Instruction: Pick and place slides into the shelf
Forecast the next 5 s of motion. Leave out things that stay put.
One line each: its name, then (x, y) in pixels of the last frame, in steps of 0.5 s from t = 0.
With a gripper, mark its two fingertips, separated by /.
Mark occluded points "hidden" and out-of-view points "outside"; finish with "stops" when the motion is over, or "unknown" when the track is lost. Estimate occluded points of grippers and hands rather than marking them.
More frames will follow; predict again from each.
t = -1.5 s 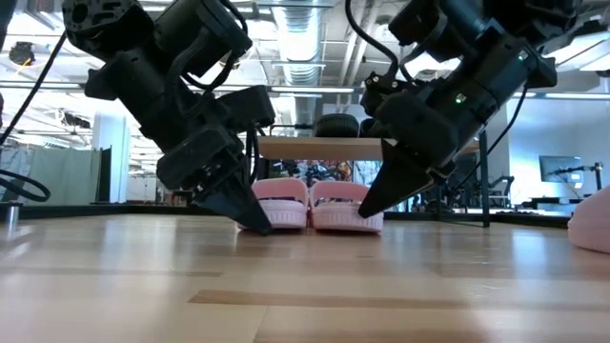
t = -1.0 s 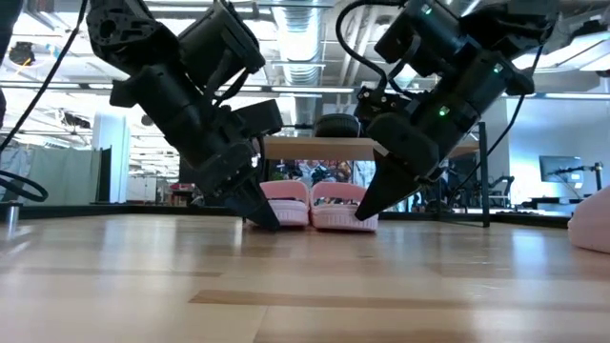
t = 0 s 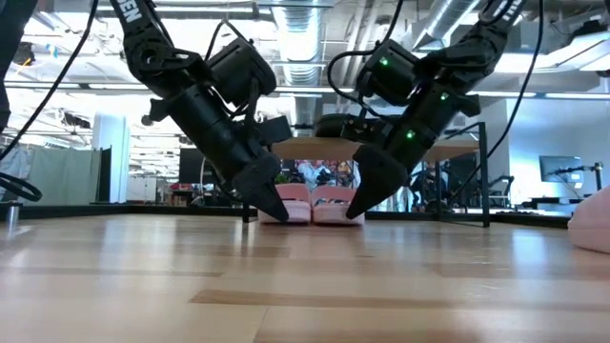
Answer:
robot's left gripper: (288, 221)/(288, 221) (288, 216)/(288, 216) (291, 218)/(291, 218) (289, 218)/(289, 218) (298, 155)/(298, 155) (301, 29)/(301, 29) (325, 42)/(325, 42) (325, 42)/(325, 42) (325, 44)/(325, 44) (323, 50)/(323, 50) (319, 61)/(319, 61)
robot's right gripper: (347, 219)/(347, 219) (341, 213)/(341, 213) (339, 214)/(339, 214) (337, 215)/(337, 215) (348, 161)/(348, 161) (473, 71)/(473, 71) outside outside outside outside outside

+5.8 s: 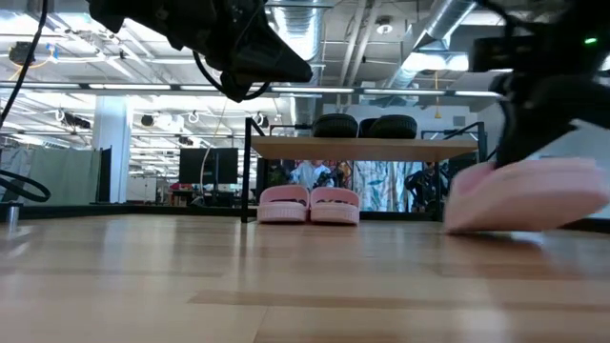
pink slide sandal: (524, 197) (434, 208) (412, 209) (407, 210) stops
robot's right gripper: (502, 171)/(502, 171) (427, 186)/(427, 186) (402, 190)/(402, 190) (395, 189)/(394, 188) (399, 193)/(398, 189) (405, 177)/(403, 173) (473, 149)/(467, 150) outside outside outside outside

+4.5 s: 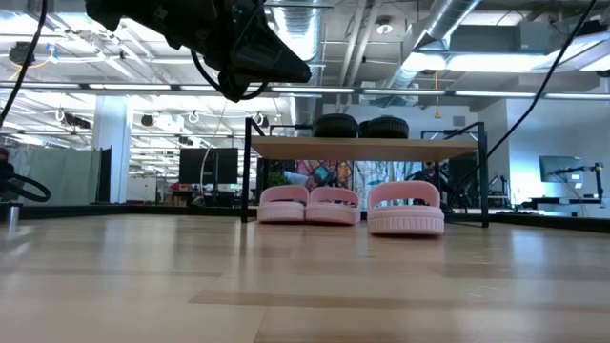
pink slide sandal: hidden hidden hidden hidden hidden hidden hidden hidden hidden (606, 187) (554, 184)
robot's right gripper: outside outside outside outside outside outside outside outside outside outside (557, 133)/(557, 133)

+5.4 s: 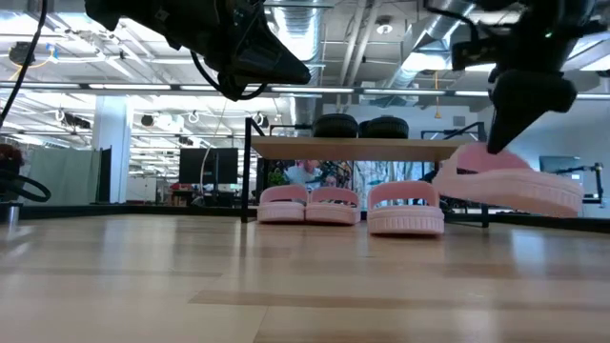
pink slide sandal: (505, 182) (486, 192) (482, 194) (486, 204) (490, 211) (490, 211) (489, 211) (487, 210) stops
robot's left gripper: (311, 78)/(311, 78) (311, 78)/(311, 78) (311, 78)/(311, 78) (311, 78)/(311, 78) (305, 89)/(305, 89) stops
robot's right gripper: (491, 151)/(491, 151) (478, 165)/(478, 165) (467, 169)/(467, 169) (460, 173)/(460, 173) (472, 196)/(472, 193) (467, 194)/(466, 187) (464, 191)/(464, 190) (459, 190)/(459, 190) (456, 188)/(456, 188) stops

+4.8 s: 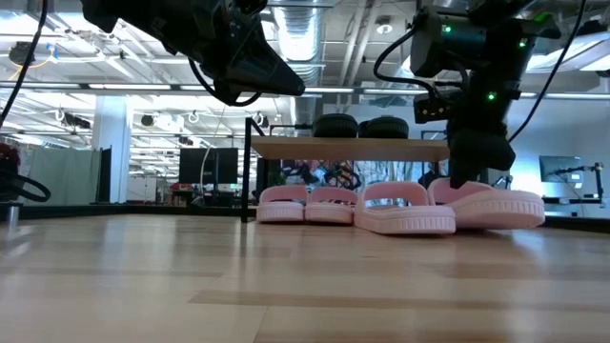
robot's left gripper: (305, 89)/(305, 89) (305, 89)/(305, 89) (305, 89)/(305, 89) (305, 90)/(305, 90) (323, 60)/(323, 60) (443, 107)/(443, 107) (447, 152)/(447, 152) (439, 160)/(439, 160) (439, 190)/(439, 190) (439, 205)/(439, 205) (428, 212)/(428, 212)
robot's right gripper: (452, 187)/(452, 187) (453, 191)/(452, 187) (450, 185)/(450, 180) (453, 146)/(451, 141) (528, 100)/(519, 107) (588, 73)/(570, 92) (579, 157)/(570, 161) (538, 195)/(538, 195) (524, 206)/(524, 206) (513, 211)/(513, 211) (514, 212)/(514, 212)

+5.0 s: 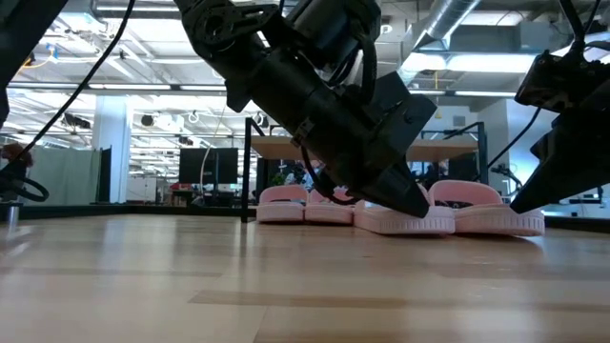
pink slide sandal: (484, 210) (478, 210) (476, 210) (468, 210) (461, 209) (454, 208) (451, 207) (449, 207) stops
robot's left gripper: (428, 212)/(428, 212) (421, 217)/(421, 217) (410, 214)/(410, 214) (402, 214)/(402, 214) (401, 207)/(401, 207) (400, 202)/(400, 202) (404, 209)/(404, 209) (413, 214)/(413, 214) (412, 213)/(412, 213) (411, 212)/(411, 212) (420, 205)/(420, 205)
robot's right gripper: (514, 212)/(514, 212) (495, 212)/(495, 212) (491, 214)/(491, 214) (479, 221)/(479, 221) (472, 222)/(472, 222) (471, 225)/(471, 225) (469, 222)/(469, 222) (461, 220)/(461, 220) (459, 220)/(459, 220) stops

